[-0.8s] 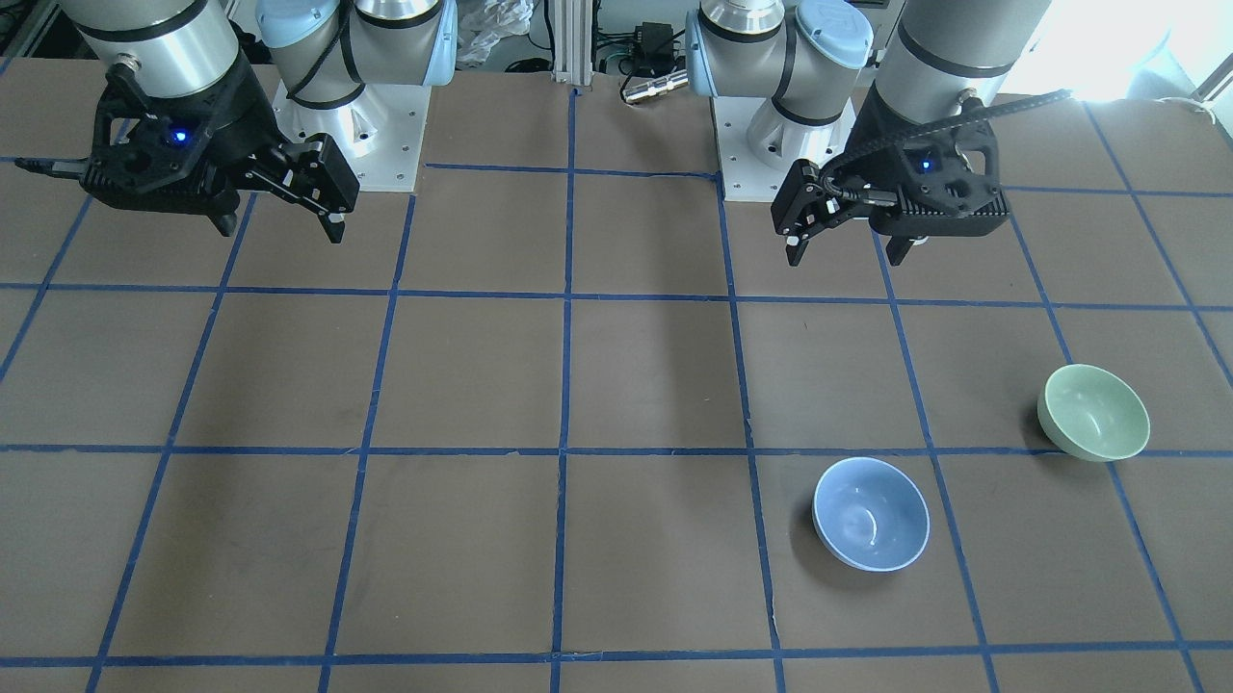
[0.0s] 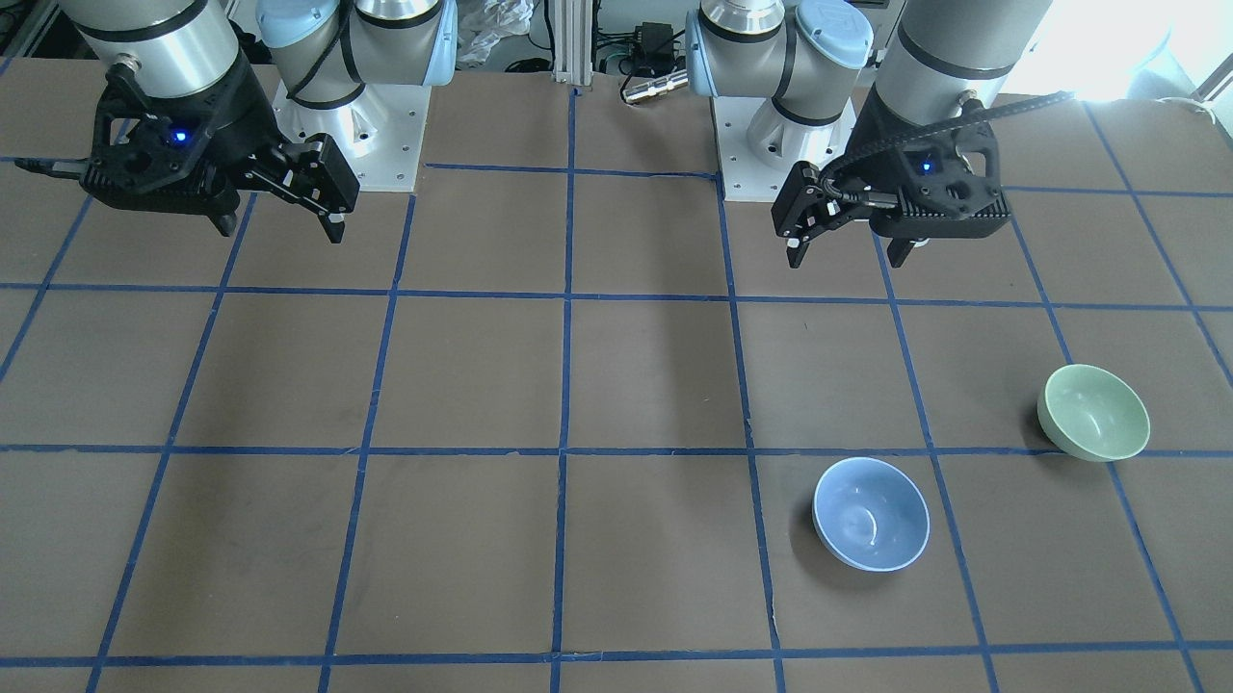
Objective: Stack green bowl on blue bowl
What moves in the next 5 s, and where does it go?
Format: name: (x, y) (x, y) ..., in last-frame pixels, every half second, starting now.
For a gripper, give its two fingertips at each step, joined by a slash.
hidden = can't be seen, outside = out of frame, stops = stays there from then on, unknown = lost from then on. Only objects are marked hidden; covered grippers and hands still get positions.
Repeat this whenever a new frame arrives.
green bowl: (1092, 414) (1092, 414) (1092, 414) (1092, 414) (1092, 414) (1092, 414) (1092, 412) (1091, 406) (1081, 408) (1054, 423) (1027, 438)
robot's left gripper: (886, 263)/(794, 264) (953, 287)/(862, 286) (1079, 317)/(997, 315) (1185, 373)/(1109, 368) (1199, 408)/(1131, 399) (1181, 420)/(1117, 410) (1140, 420)/(1114, 415) (1125, 413)/(1123, 412) (1135, 422)/(1132, 421) (1086, 452)/(1083, 451) (1024, 477)/(1020, 476)

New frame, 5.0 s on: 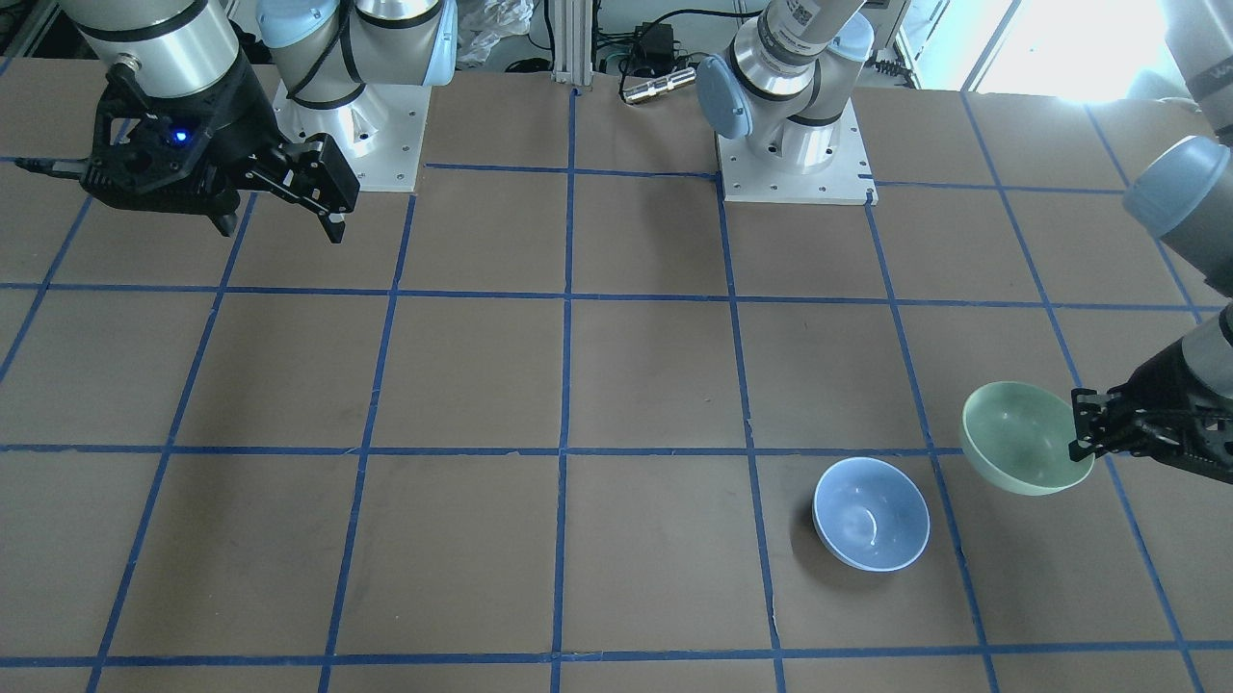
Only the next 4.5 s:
green bowl: (1025, 439) (978, 460) (930, 481) (893, 499) (882, 507) stops
robot's left gripper: (1018, 479)/(1014, 478) (970, 492)/(966, 491) (951, 499)/(947, 499) (938, 504)/(935, 503) (935, 504)/(930, 504) (966, 505)/(910, 500) (932, 443)/(865, 437) (890, 338)/(808, 333) (878, 274)/(789, 273) (880, 263)/(790, 264)

